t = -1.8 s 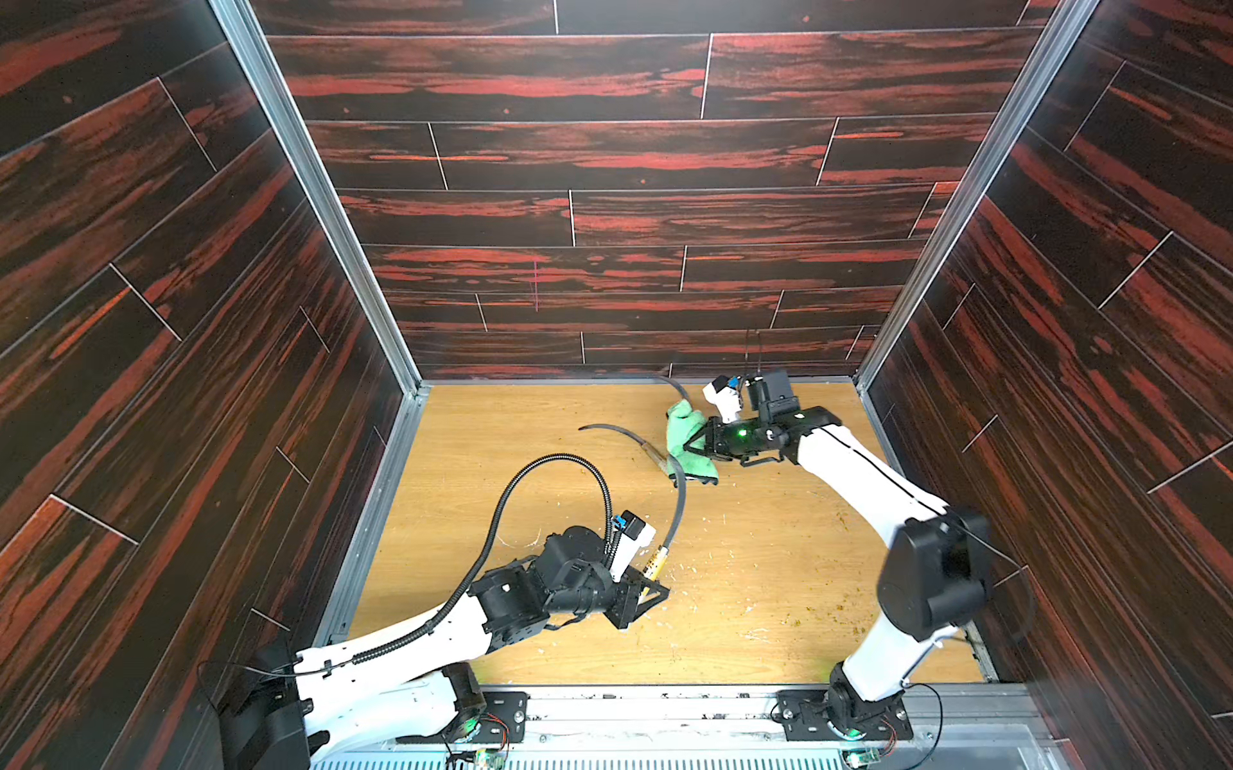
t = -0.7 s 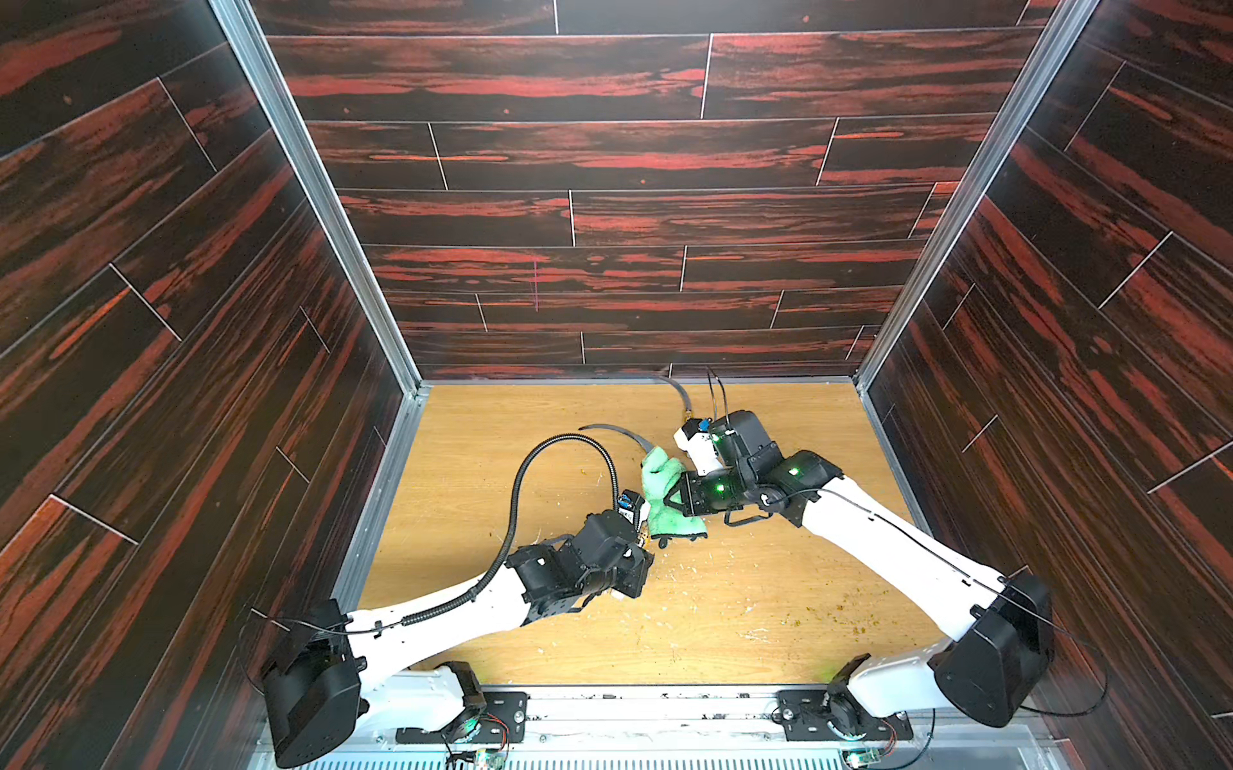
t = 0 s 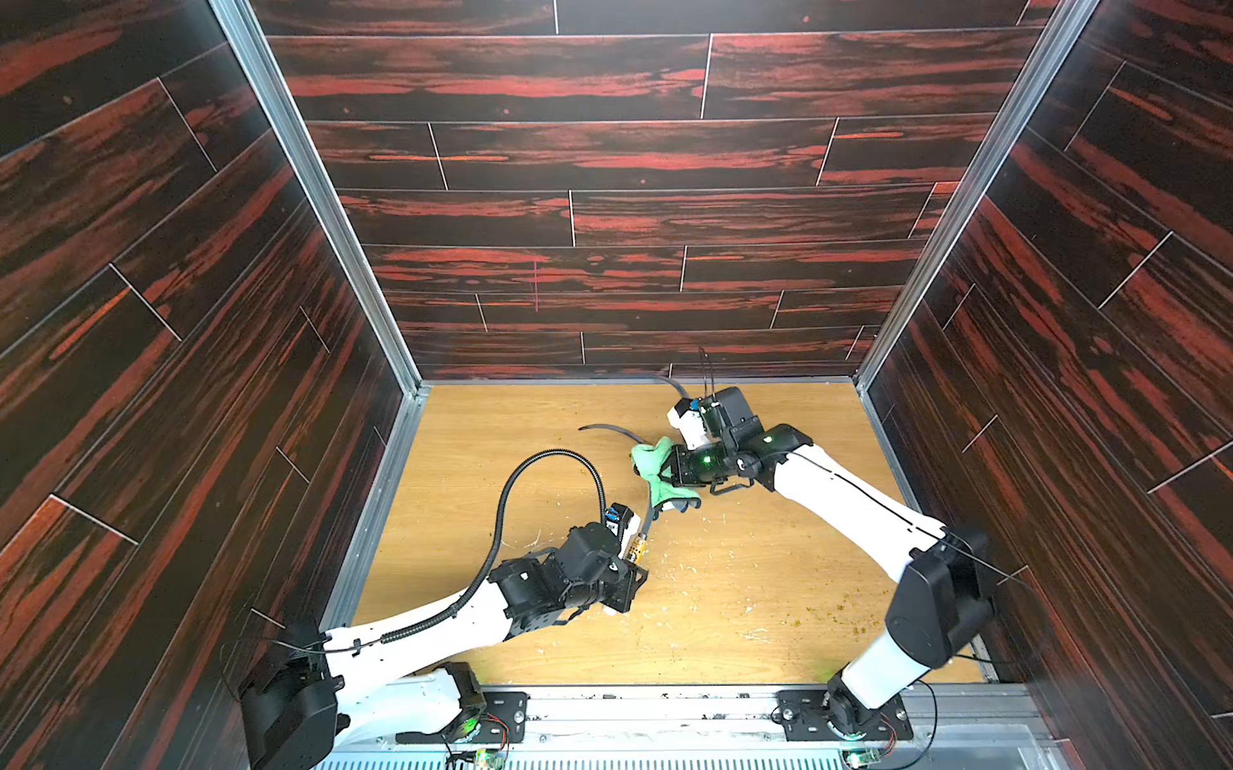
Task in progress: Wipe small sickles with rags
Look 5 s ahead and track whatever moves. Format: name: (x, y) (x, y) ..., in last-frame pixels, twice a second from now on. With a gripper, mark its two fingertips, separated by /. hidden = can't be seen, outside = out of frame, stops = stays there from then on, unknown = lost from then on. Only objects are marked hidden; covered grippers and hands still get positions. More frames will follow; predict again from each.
small sickle with wooden handle: (645, 524) (655, 518) (655, 516) (663, 512) (674, 510) (677, 511) (680, 519) (684, 530) (672, 524) (678, 520) (682, 513)
green rag: (663, 475) (690, 445) (703, 489) (694, 485) (683, 480) (673, 461) (672, 433) (689, 424) (713, 458) (697, 468) (685, 465)
left gripper: (640, 566)/(647, 574) (659, 572)/(667, 579) (680, 549)/(684, 556) (688, 536)/(692, 544) (700, 530)/(704, 538) (706, 535)/(709, 543) (710, 549)/(712, 557) (713, 565)/(713, 574) (703, 558)/(705, 566) (708, 550)/(710, 558) (712, 541)/(714, 549)
right gripper: (661, 474)/(663, 466) (686, 449)/(688, 443) (697, 497)/(699, 489) (689, 495)/(692, 488) (680, 491)/(684, 484) (672, 472)/(675, 464) (668, 442)/(671, 435) (685, 432)/(687, 427) (709, 468)/(713, 462) (696, 480)/(700, 473) (685, 479)/(689, 471)

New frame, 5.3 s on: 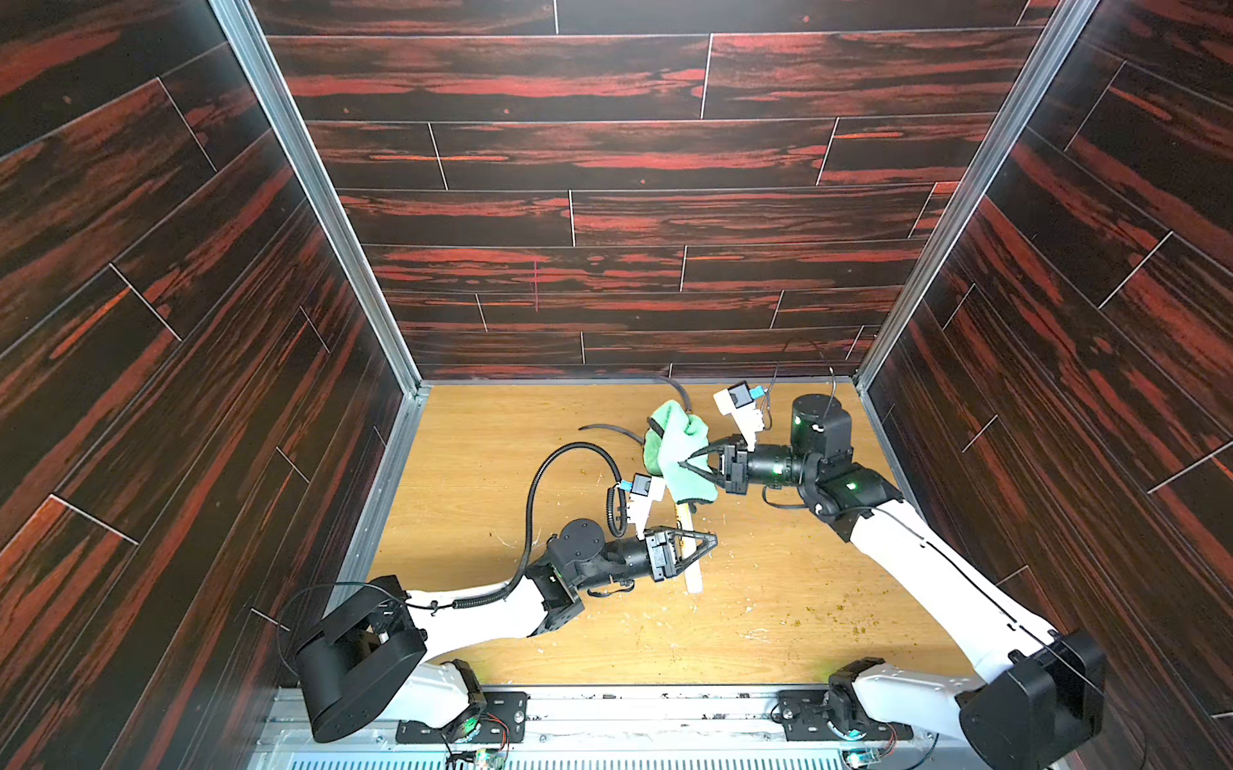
small sickle with wooden handle: (682, 506) (682, 513) (682, 520) (680, 529) (679, 534) (665, 519) (639, 513) (609, 510) (609, 522) stops
green rag: (680, 452) (673, 443) (666, 435) (663, 435) (665, 438) (674, 461) (701, 480) (732, 499) (739, 520) (740, 528) (740, 531)
left gripper: (713, 535)/(717, 543) (715, 544)/(718, 552) (716, 553)/(717, 562) (713, 566)/(713, 574) (712, 571)/(713, 579) (700, 556)/(702, 565) (667, 552)/(663, 564) (630, 552)/(618, 566) (621, 567)/(605, 571) (615, 570)/(598, 569) (614, 569)/(596, 566)
right gripper: (680, 466)/(684, 458) (674, 455)/(678, 447) (668, 446)/(672, 439) (665, 445)/(669, 437) (667, 449)/(671, 441) (670, 468)/(674, 460) (697, 486)/(700, 478) (730, 504)/(732, 497) (735, 524)/(737, 515) stops

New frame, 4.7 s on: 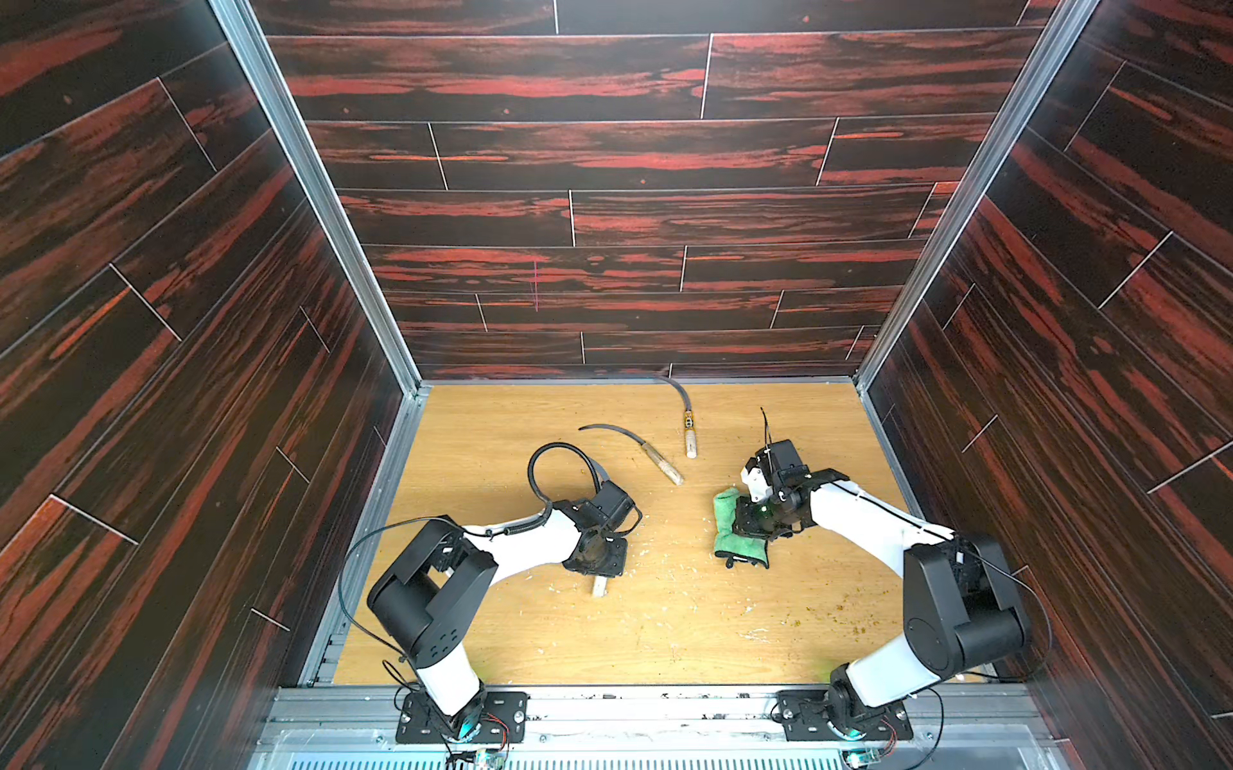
left gripper: (613, 570)/(595, 568) (614, 568)/(597, 566) (616, 567)/(598, 564) (620, 566)/(596, 562) (620, 566)/(594, 562) (616, 554)/(589, 549) (584, 521)/(558, 507) (520, 516)/(444, 528) (490, 510)/(406, 532) (486, 487)/(419, 511) (491, 483)/(428, 504)
right gripper: (734, 531)/(736, 522) (732, 534)/(734, 524) (730, 537)/(732, 526) (728, 541)/(730, 519) (734, 534)/(736, 505) (746, 535)/(746, 503) (765, 525)/(765, 493) (773, 519)/(776, 485) (793, 509)/(804, 476) stops

